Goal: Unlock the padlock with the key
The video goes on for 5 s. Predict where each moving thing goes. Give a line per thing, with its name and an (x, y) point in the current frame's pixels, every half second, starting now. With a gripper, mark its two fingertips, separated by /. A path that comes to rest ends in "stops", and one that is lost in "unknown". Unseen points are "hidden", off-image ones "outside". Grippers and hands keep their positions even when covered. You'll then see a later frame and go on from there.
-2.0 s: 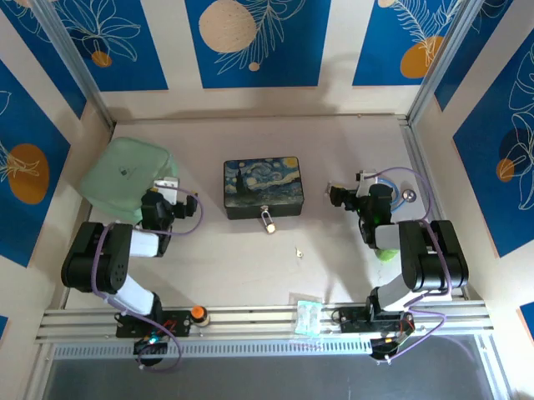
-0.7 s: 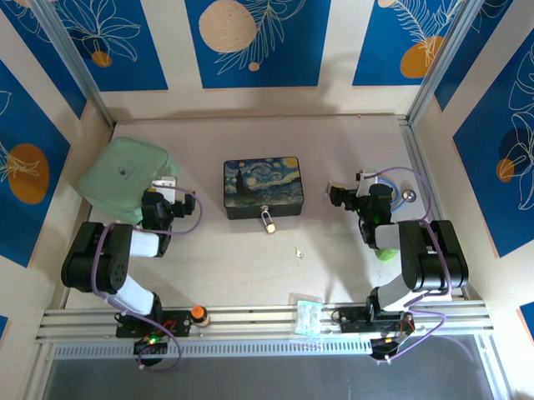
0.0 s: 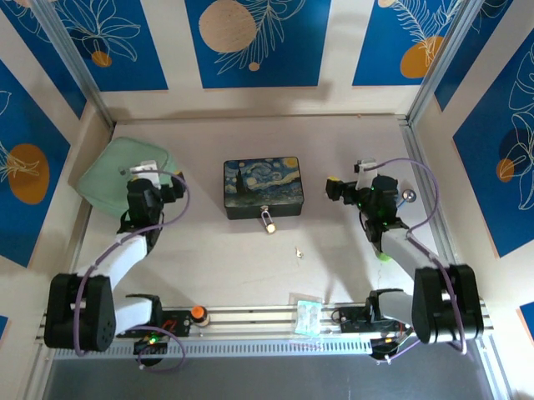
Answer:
small metal key: (299, 252) (299, 252) (299, 252) hidden hidden hidden hidden hidden (270, 233) hidden hidden
robot's left gripper: (145, 179)/(175, 174) (172, 194)/(195, 184) (224, 218)/(247, 215) (239, 226)/(264, 225) (242, 227)/(267, 226) (246, 227)/(270, 225) (263, 231)/(278, 219) (277, 241)/(280, 216) (283, 239)/(283, 219) (283, 233)/(284, 225) (281, 233)/(281, 233)
robot's right gripper: (333, 178)/(361, 175) (321, 190)/(346, 192) (301, 237)/(316, 237) (296, 255)/(304, 254) (295, 252)/(301, 251) (301, 250)/(301, 250) (300, 245)/(300, 245) (282, 236)/(283, 236) (274, 233)/(274, 233) (279, 236)/(279, 236) (283, 237)/(283, 237)

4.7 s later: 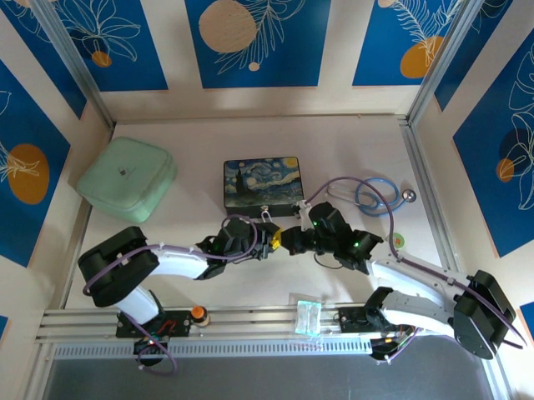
small metal key: hidden hidden (278, 216) (274, 210) (270, 204) (267, 198) (271, 198) (275, 198) (283, 208) (291, 221) (295, 228)
robot's left gripper: (281, 235)/(282, 230) (280, 233)/(280, 233) (272, 207)/(272, 207) (271, 183)/(271, 183) (270, 178)/(270, 178) (271, 179)/(271, 179) (271, 179)/(271, 179) (256, 192)/(269, 181) (245, 220)/(268, 214) (257, 223)/(277, 220) (259, 227)/(272, 225)
robot's right gripper: (281, 236)/(281, 236) (283, 237)/(285, 237) (281, 219)/(288, 220) (281, 206)/(283, 205) (269, 199)/(270, 199) (270, 197)/(271, 197) (272, 195)/(272, 195) (280, 199)/(280, 199) (293, 213)/(293, 213) (298, 222)/(299, 222) (300, 229)/(300, 229)

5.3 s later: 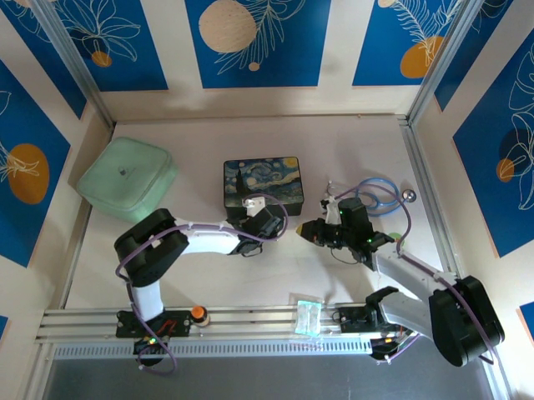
small metal key: (295, 230) (292, 231) (290, 231) (287, 235) (285, 237) (285, 235) (286, 233) (287, 233) (286, 232) stops
robot's left gripper: (261, 227)/(271, 226) (265, 227)/(272, 226) (273, 228)/(278, 226) (275, 228)/(280, 224) (275, 227)/(280, 224) (278, 225)/(280, 224) stops
robot's right gripper: (299, 230)/(300, 230) (296, 234)/(296, 234) (294, 234)/(294, 234) (292, 239)/(292, 239) (289, 240)/(289, 240) (288, 239)/(288, 239) (290, 236)/(290, 236) (290, 236)/(290, 236) (291, 235)/(291, 235) (291, 232)/(291, 232) (290, 230)/(290, 230)

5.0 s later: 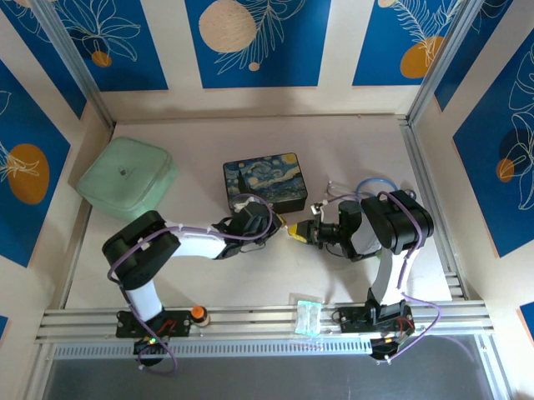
small metal key: (287, 227) (289, 226) (291, 223) (291, 222) (291, 222) (291, 224) (291, 227) (289, 229) (285, 233) (280, 235) (279, 236)
robot's right gripper: (290, 230)/(290, 230) (292, 229)/(292, 229) (293, 228)/(293, 228) (293, 224)/(293, 224) (293, 222)/(293, 223) (293, 223)/(294, 225) (293, 222)/(298, 227) (286, 227)/(302, 222) (284, 243)/(292, 236) (282, 235)/(285, 233) (282, 235)/(282, 235)

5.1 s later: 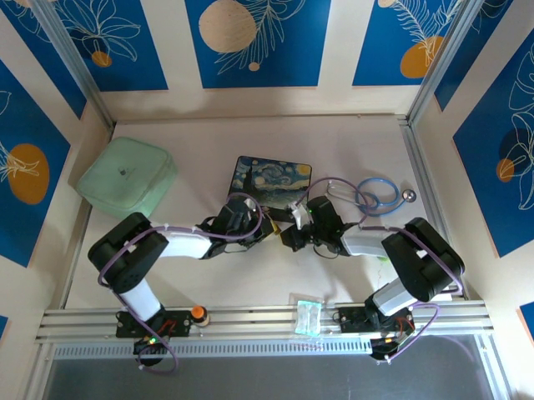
Starry Night tin box: (270, 188) (268, 189) (266, 191) (264, 191) (263, 191) (263, 190) (264, 190) (263, 190) (257, 192) (250, 194) (248, 199)
brass padlock: (272, 223) (271, 224) (269, 226) (264, 228) (261, 228) (263, 227) (265, 225) (265, 225) (258, 229) (250, 233) (244, 238)
small metal key: (279, 236) (279, 236) (276, 239) (269, 240) (265, 241) (268, 239) (271, 237) (272, 236) (262, 241) (252, 247) (244, 251)
robot's left gripper: (273, 229)/(273, 229) (273, 229)/(273, 229) (270, 232)/(270, 232) (261, 233)/(261, 233) (257, 233)/(262, 232) (257, 230)/(264, 228) (261, 226)/(271, 222) (267, 225)/(269, 224) (266, 227)/(268, 227) (248, 232)/(253, 232) (238, 239)/(250, 239)
robot's right gripper: (282, 235)/(283, 235) (283, 234)/(287, 232) (288, 228)/(293, 227) (285, 230)/(291, 228) (290, 221)/(296, 220) (291, 222)/(297, 221) (292, 225)/(298, 223) (294, 227)/(300, 225) (285, 237)/(292, 235) (287, 232)/(293, 231) (291, 230)/(298, 229)

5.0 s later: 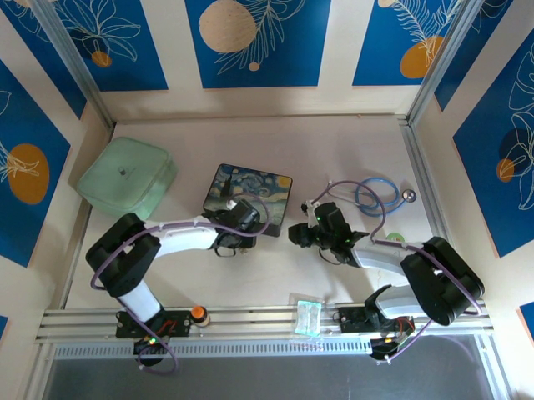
brass padlock: (244, 238) hidden hidden hidden hidden hidden hidden hidden hidden (231, 238) hidden
small metal key: (244, 251) hidden hidden hidden hidden hidden hidden hidden hidden (224, 243) hidden
robot's left gripper: (238, 239)/(250, 239) (236, 245)/(251, 245) (234, 248)/(249, 249) (234, 247)/(247, 249) (235, 246)/(243, 247) (222, 240)/(232, 242) (231, 241)/(240, 245) (217, 223)/(245, 228) (201, 205)/(224, 203) (201, 207)/(220, 204) (204, 211)/(219, 208)
robot's right gripper: (291, 230)/(298, 229) (294, 229)/(300, 228) (296, 234)/(302, 233) (298, 236)/(304, 235) (297, 237)/(302, 236) (291, 235)/(297, 234) (292, 236)/(297, 236) (284, 234)/(299, 233) (245, 235)/(256, 232) (232, 238)/(242, 236) (230, 239)/(241, 238)

